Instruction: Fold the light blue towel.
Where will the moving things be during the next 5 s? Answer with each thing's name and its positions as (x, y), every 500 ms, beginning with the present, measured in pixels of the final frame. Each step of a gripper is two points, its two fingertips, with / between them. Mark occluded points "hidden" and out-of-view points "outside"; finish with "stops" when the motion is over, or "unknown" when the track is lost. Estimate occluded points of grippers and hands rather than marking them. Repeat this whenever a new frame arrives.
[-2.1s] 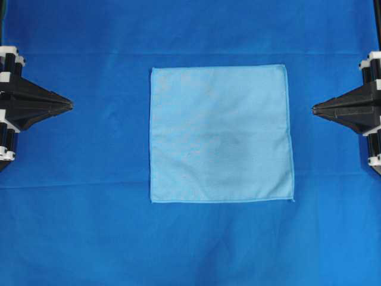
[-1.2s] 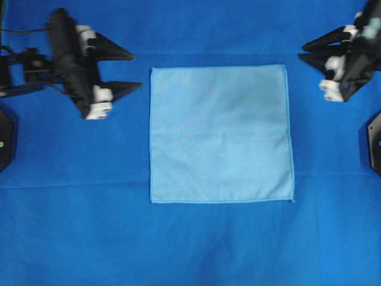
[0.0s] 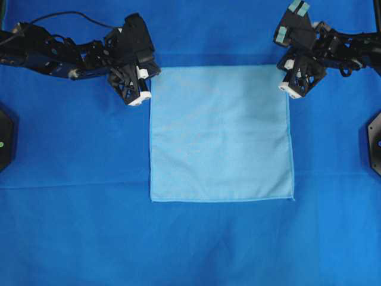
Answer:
light blue towel: (221, 134) (221, 130) (221, 132) (221, 150) (221, 162) (221, 165) (221, 166) (221, 166) (221, 165) (221, 163) (221, 159)
robot's left gripper: (158, 65)/(161, 71) (159, 65)/(161, 69) (162, 65)/(163, 69) (161, 129)/(161, 134) (161, 179)/(161, 184) (161, 187)/(160, 192) (167, 171)/(160, 206) (170, 122)/(169, 156) (167, 119)/(167, 149) (163, 121)/(163, 140) (160, 130)/(159, 135)
robot's right gripper: (276, 68)/(281, 59) (277, 64)/(282, 55) (282, 68)/(287, 58) (284, 123)/(288, 114) (289, 175)/(291, 165) (281, 186)/(283, 176) (281, 194)/(287, 161) (278, 142)/(290, 111) (273, 143)/(285, 114) (274, 140)/(283, 118) (274, 134)/(278, 124)

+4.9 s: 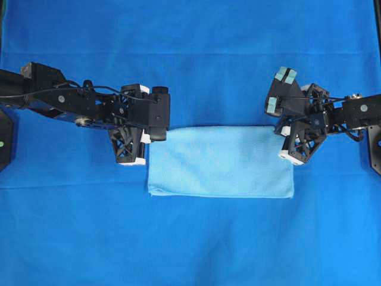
light blue towel: (221, 161) (220, 139) (226, 121) (224, 123) (227, 121) (243, 123) (252, 126) (250, 130) (224, 129) (222, 129) (212, 129)
robot's left gripper: (159, 131)/(159, 136) (158, 120)/(158, 125) (158, 113)/(158, 118) (179, 160)/(178, 166) (208, 184)/(207, 190) (226, 187)/(224, 193) (285, 195)/(284, 201) (251, 191)/(250, 197) (209, 189)/(208, 194) (209, 182)/(203, 203) (181, 168)/(170, 205)
robot's right gripper: (275, 134)/(279, 124) (281, 120)/(286, 109) (292, 113)/(297, 101) (267, 71)/(273, 60) (216, 41)/(221, 29) (217, 42)/(223, 30) (270, 48)/(276, 36) (238, 58)/(242, 47) (202, 59)/(207, 49) (201, 64)/(209, 45) (206, 64)/(220, 34)

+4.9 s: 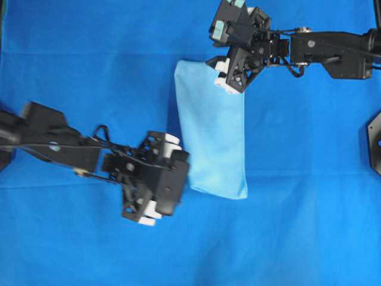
light blue towel: (213, 129) (208, 130) (208, 130) (208, 130) (208, 130) (209, 128) (211, 124) (212, 119) (214, 112) (214, 133) (213, 144)
robot's left gripper: (195, 172)/(184, 208) (159, 155)/(148, 196) (128, 122)/(121, 164) (128, 110)/(124, 151) (165, 60)/(173, 94) (180, 50)/(191, 78) (182, 56)/(187, 69) (187, 59)/(188, 63) (191, 43)/(192, 48) (185, 86)/(186, 91) (184, 152)/(183, 158)
robot's right gripper: (203, 67)/(216, 37) (227, 74)/(241, 41) (267, 112)/(273, 76) (266, 107)/(273, 72) (246, 73)/(262, 44) (231, 77)/(245, 50) (231, 73)/(239, 58) (239, 70)/(244, 60) (244, 50)/(250, 40) (245, 87)/(251, 76) (249, 141)/(254, 130)

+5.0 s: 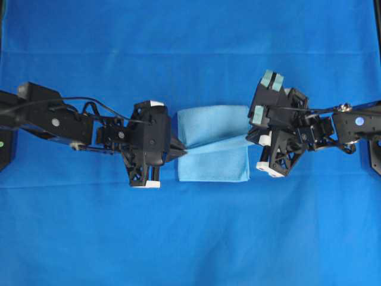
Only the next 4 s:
robot's left gripper: (184, 153)/(183, 158) (184, 161)/(184, 166) (186, 155)/(184, 172) (183, 144)/(179, 175) (141, 126)/(135, 162) (75, 99)/(72, 136) (60, 102)/(57, 137) (60, 98)/(58, 133) (59, 98)/(57, 133)
robot's right gripper: (249, 141)/(254, 130) (244, 149)/(248, 138) (241, 155)/(247, 137) (232, 174)/(240, 140) (261, 149)/(269, 110) (318, 129)/(324, 87) (326, 124)/(332, 86) stops

